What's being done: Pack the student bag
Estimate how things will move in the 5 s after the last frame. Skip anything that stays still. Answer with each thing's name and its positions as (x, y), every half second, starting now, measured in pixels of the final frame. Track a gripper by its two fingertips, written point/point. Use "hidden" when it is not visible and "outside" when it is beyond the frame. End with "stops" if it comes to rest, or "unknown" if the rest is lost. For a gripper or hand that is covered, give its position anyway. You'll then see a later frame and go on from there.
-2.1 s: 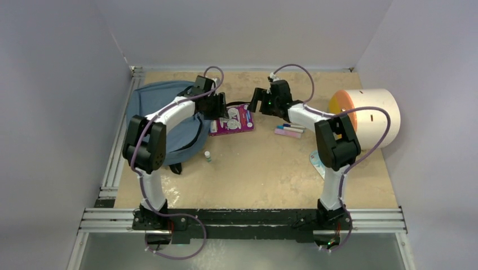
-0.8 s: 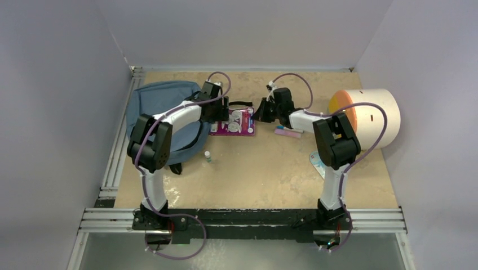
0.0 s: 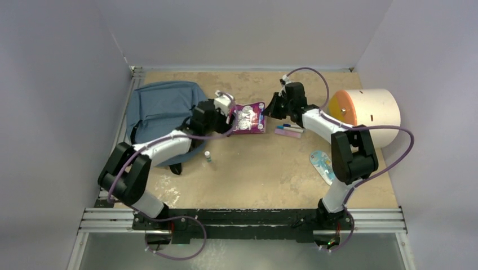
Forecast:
magenta book: (246, 119) (243, 117) (243, 116) (241, 116) (241, 116) (248, 116) (251, 127) (246, 132) (242, 135) stops
robot's left gripper: (222, 117)/(235, 125) (249, 123)/(255, 138) (254, 118)/(257, 125) (254, 119)/(255, 122) (249, 120)/(251, 123) (256, 111)/(259, 115) (253, 117)/(256, 123) (244, 118)/(244, 124) (242, 123)/(242, 130) (242, 128)/(241, 135) (242, 130)/(241, 136)
robot's right gripper: (264, 113)/(264, 113) (262, 111)/(262, 111) (262, 112)/(262, 112) (264, 111)/(264, 111) (267, 106)/(276, 109) (285, 93)/(297, 95) (294, 97)/(309, 92) (269, 123)/(280, 106) (242, 138)/(247, 116) (245, 136)/(249, 116) (243, 136)/(245, 127)

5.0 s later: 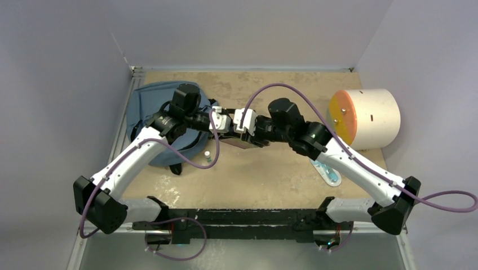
magenta book: (242, 137) (243, 138) (245, 141) (246, 146) (246, 148) (245, 148) (244, 149) (236, 145) (217, 140) (202, 135) (200, 137)
robot's left gripper: (242, 130)/(241, 136) (240, 118)/(240, 134) (200, 115)/(212, 127) (192, 130)/(203, 139) (184, 133)/(195, 142) (182, 132)/(191, 139) (185, 140)/(186, 141) (183, 114)/(184, 115) (185, 97)/(186, 98) stops
robot's right gripper: (243, 136)/(245, 127) (247, 136)/(248, 131) (254, 139)/(256, 134) (253, 144)/(256, 139) (253, 146)/(256, 141) (251, 147)/(253, 143) (250, 148)/(253, 144) (245, 144)/(247, 139) (225, 145)/(225, 139) (205, 140)/(204, 136) (201, 140)/(200, 136)

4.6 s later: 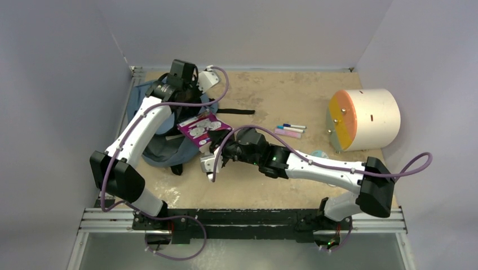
magenta book: (205, 131) (199, 139) (196, 136) (193, 132) (190, 129) hidden hidden (189, 130) (189, 130) hidden hidden
robot's left gripper: (188, 96)/(189, 97) (189, 97)/(190, 98) (190, 97)/(191, 98) (191, 98)/(191, 99) (191, 98)/(192, 99) (191, 98)/(192, 99) (193, 99)/(193, 100) (193, 101)/(193, 102) (194, 108)/(194, 108) (194, 120)/(197, 123) (195, 110)/(207, 119)
robot's right gripper: (208, 138)/(207, 133) (199, 143)/(197, 140) (186, 138)/(184, 135) (178, 136)/(176, 133) (176, 122)/(174, 119) (175, 116)/(173, 112) (183, 129)/(177, 112) (191, 137)/(190, 116) (206, 146)/(215, 122) (224, 152)/(238, 130) (222, 151)/(237, 138)

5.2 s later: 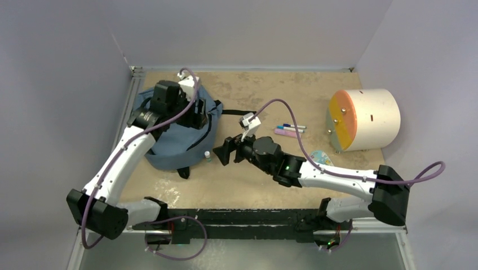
blue backpack: (177, 126) (176, 125) (176, 125) (176, 125) (176, 124) (177, 114) (178, 100) (191, 76) (224, 92) (206, 90) (204, 89)
robot's left gripper: (193, 117)/(207, 121) (169, 136)/(187, 133) (165, 162)/(182, 150) (168, 167)/(177, 148) (175, 159)/(182, 140) (177, 145)/(177, 144) (167, 93)/(168, 92) (203, 54)/(204, 54) (248, 78)/(248, 79) (187, 67)/(189, 67) (173, 72)/(174, 72)
robot's right gripper: (214, 149)/(231, 140) (207, 152)/(225, 145) (207, 154)/(226, 148) (208, 154)/(226, 149) (211, 155)/(229, 150) (214, 156)/(232, 150) (233, 145)/(251, 143) (250, 146)/(268, 146) (256, 145)/(275, 147) (252, 129)/(271, 133) (233, 84)/(249, 89)

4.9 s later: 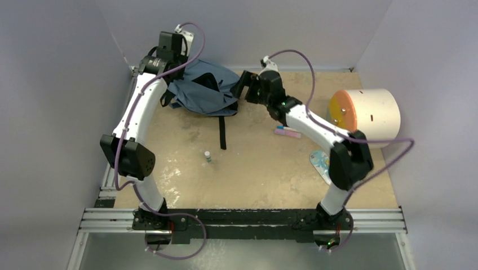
blue backpack: (204, 89) (205, 89) (207, 90) (221, 92) (230, 96) (235, 98) stops
robot's left gripper: (174, 71)/(175, 72) (173, 72)/(174, 73) (175, 75)/(177, 76) (186, 80)/(187, 80) (191, 86)/(194, 87) (182, 94)/(194, 95) (212, 121)/(222, 122) (220, 130)/(230, 129) (220, 131)/(231, 129) (227, 133)/(237, 128) (233, 131)/(243, 125)
robot's right gripper: (232, 90)/(249, 94) (234, 78)/(248, 81) (236, 90)/(238, 91) (259, 92)/(259, 92) (274, 107)/(277, 108) (272, 100)/(284, 101) (256, 122)/(264, 122) (246, 125)/(254, 125) (243, 125)/(249, 124) (243, 127)/(243, 127) (242, 123)/(242, 123)

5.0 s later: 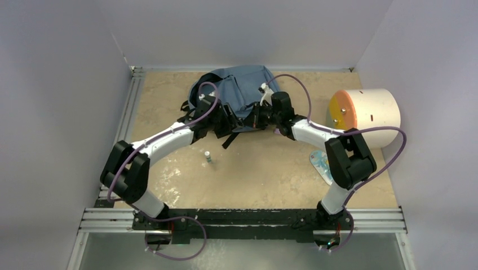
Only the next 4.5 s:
robot's left gripper: (233, 131)/(243, 125) (239, 126)/(246, 119) (238, 130)/(244, 121) (236, 126)/(242, 117) (241, 126)/(245, 120) (244, 124)/(245, 122) (245, 123)/(245, 122) (243, 125)/(244, 124) (243, 125)/(244, 124) (228, 116)/(229, 115)
robot's right gripper: (242, 123)/(242, 123) (243, 123)/(243, 123) (244, 125)/(244, 125) (242, 126)/(242, 126) (242, 126)/(242, 126) (243, 127)/(243, 127) (245, 121)/(250, 121) (252, 118)/(263, 123) (257, 125)/(261, 128) (261, 125)/(261, 125)

